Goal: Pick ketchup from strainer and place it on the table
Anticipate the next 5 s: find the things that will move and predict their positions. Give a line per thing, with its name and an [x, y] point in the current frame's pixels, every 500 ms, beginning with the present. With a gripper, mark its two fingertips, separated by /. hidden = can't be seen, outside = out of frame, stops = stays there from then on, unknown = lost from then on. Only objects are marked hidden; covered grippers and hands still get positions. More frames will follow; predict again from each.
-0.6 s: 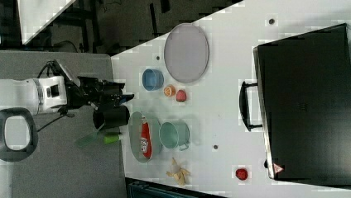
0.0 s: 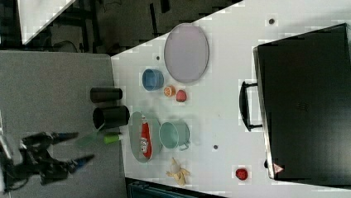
red ketchup bottle: [145, 138] [145, 138] [145, 138] [145, 138] [145, 138] [140, 138] [133, 138] [125, 137] [132, 120] [146, 104] [177, 106]
black robot gripper: [78, 135]/[94, 156] [94, 136]/[105, 148] [109, 137]/[116, 140] [122, 136]/[128, 136] [139, 139]/[145, 139] [140, 141]/[146, 141] [134, 141]/[139, 142] [127, 142]/[133, 143] [134, 126]/[140, 126] [148, 109]/[154, 110] [179, 112]/[185, 113]

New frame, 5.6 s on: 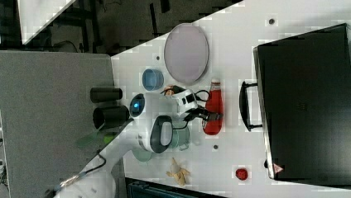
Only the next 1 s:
black robot gripper: [216, 115]/[222, 117] [215, 123]/[222, 124] [183, 114]/[192, 115]

